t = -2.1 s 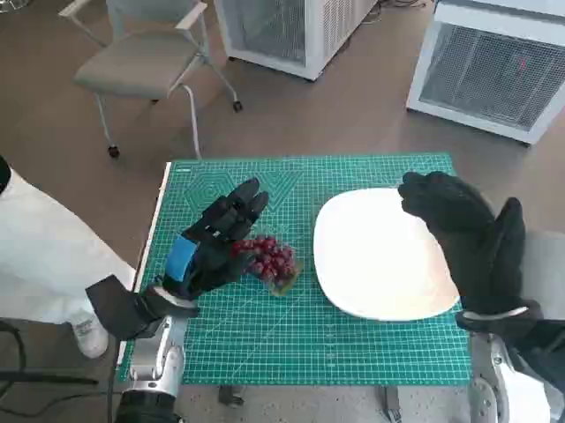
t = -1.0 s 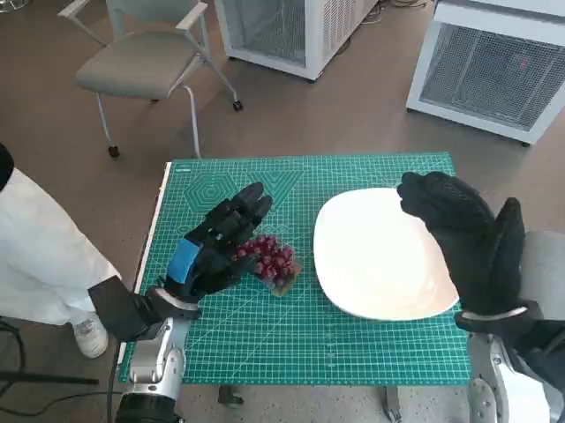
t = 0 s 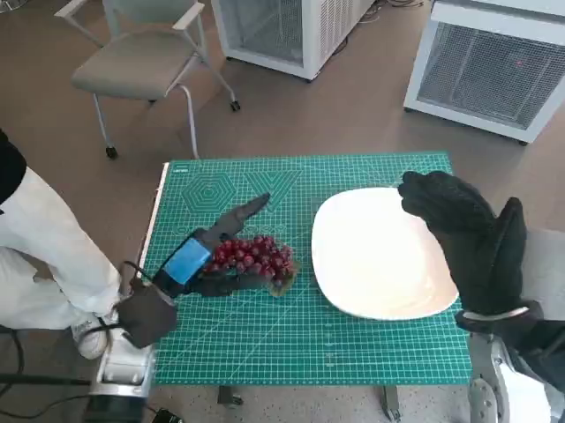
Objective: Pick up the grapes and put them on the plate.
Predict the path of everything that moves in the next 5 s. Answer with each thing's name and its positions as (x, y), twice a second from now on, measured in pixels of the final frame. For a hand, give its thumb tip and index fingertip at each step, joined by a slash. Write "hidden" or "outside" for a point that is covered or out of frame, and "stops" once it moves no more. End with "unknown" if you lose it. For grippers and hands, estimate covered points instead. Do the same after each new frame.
bunch of red grapes: (255, 260) (255, 260) (255, 260) (255, 260) (255, 260) (255, 260) (255, 260) (254, 260) (255, 260) (255, 256) (260, 240)
left robot hand: (266, 280)/(268, 195) (255, 300)/(275, 211) (264, 302)/(289, 225) (268, 286)/(288, 219) (267, 277)/(283, 219) (268, 274)/(285, 218) (267, 273)/(290, 225) (265, 272)/(289, 237) (264, 271)/(284, 245) (264, 266)/(284, 240) (268, 252)/(294, 220)
right robot hand: (514, 199)/(433, 174) (516, 199)/(435, 174) (518, 199)/(437, 174) (517, 204)/(438, 179) (518, 205)/(438, 179) (520, 206)/(440, 181) (521, 207)/(441, 181) (522, 207)/(441, 182) stops

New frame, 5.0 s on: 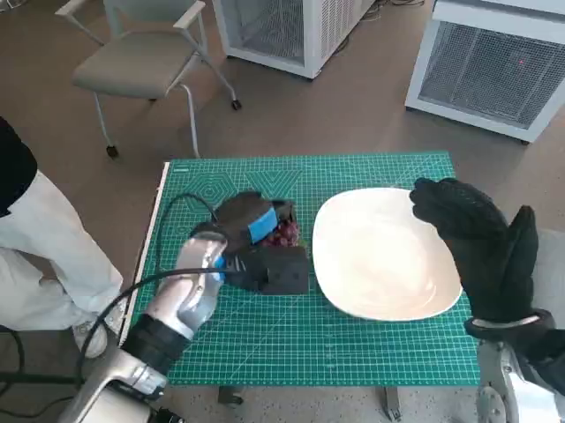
bunch of red grapes: (260, 240) (270, 221) (291, 214) (312, 209) (370, 215) (380, 227) (389, 238) (399, 250) (407, 257) stops
left robot hand: (268, 252)/(294, 220) (279, 237)/(309, 197) (303, 233)/(335, 191) (324, 229)/(357, 186) (382, 234)/(418, 197) (384, 239)/(425, 196) (387, 243)/(433, 196) (387, 246)/(439, 193) (375, 239)/(425, 177) (354, 232)/(371, 150) (325, 233)/(333, 155)
right robot hand: (526, 207)/(445, 180) (530, 208)/(447, 179) (532, 209)/(449, 179) (546, 214)/(458, 182) (561, 225)/(471, 187) (562, 227)/(474, 188) (563, 228)/(477, 189) (563, 230)/(478, 190) (558, 227)/(471, 189) (548, 221)/(462, 185) (542, 218)/(457, 183)

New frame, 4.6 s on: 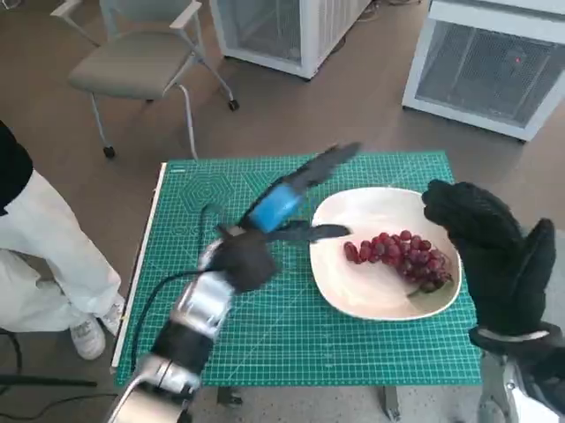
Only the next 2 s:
left robot hand: (350, 231)/(360, 145) (319, 233)/(326, 157) (289, 236)/(291, 170) (265, 239)/(264, 181) (264, 241)/(265, 185)
right robot hand: (546, 220)/(461, 184) (541, 217)/(456, 182) (536, 214)/(452, 180) stops

